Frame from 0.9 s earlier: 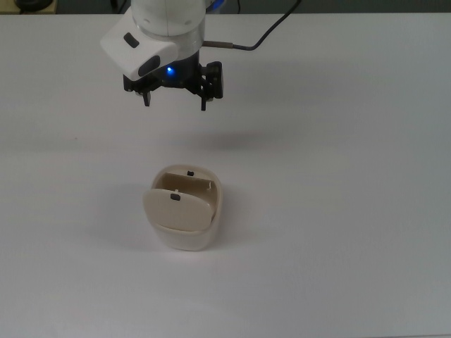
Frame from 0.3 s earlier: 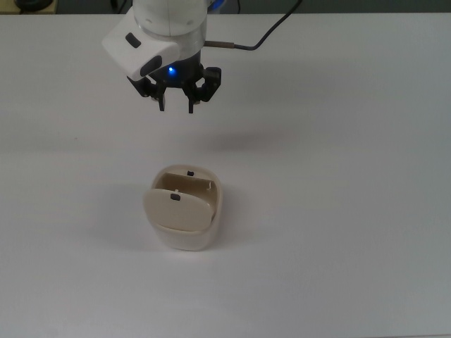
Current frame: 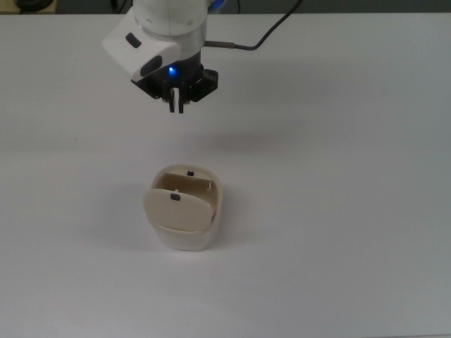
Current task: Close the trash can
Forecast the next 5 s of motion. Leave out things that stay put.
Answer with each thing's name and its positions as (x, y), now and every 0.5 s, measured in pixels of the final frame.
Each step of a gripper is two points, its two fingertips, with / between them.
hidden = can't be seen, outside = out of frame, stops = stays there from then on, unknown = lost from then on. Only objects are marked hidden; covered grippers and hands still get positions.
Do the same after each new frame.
beige trash can lid: (178, 210) (178, 210) (178, 210) (178, 210) (180, 205) (183, 200) stops
gripper: (174, 109)/(182, 110) (177, 116)/(177, 116) (174, 163)/(175, 163) (166, 214)/(167, 214) (177, 199)/(178, 199) (185, 180)/(185, 180) (191, 178)/(191, 179) (189, 176)/(189, 176) (183, 139)/(188, 140) (165, 114)/(198, 116) (158, 111)/(209, 113)

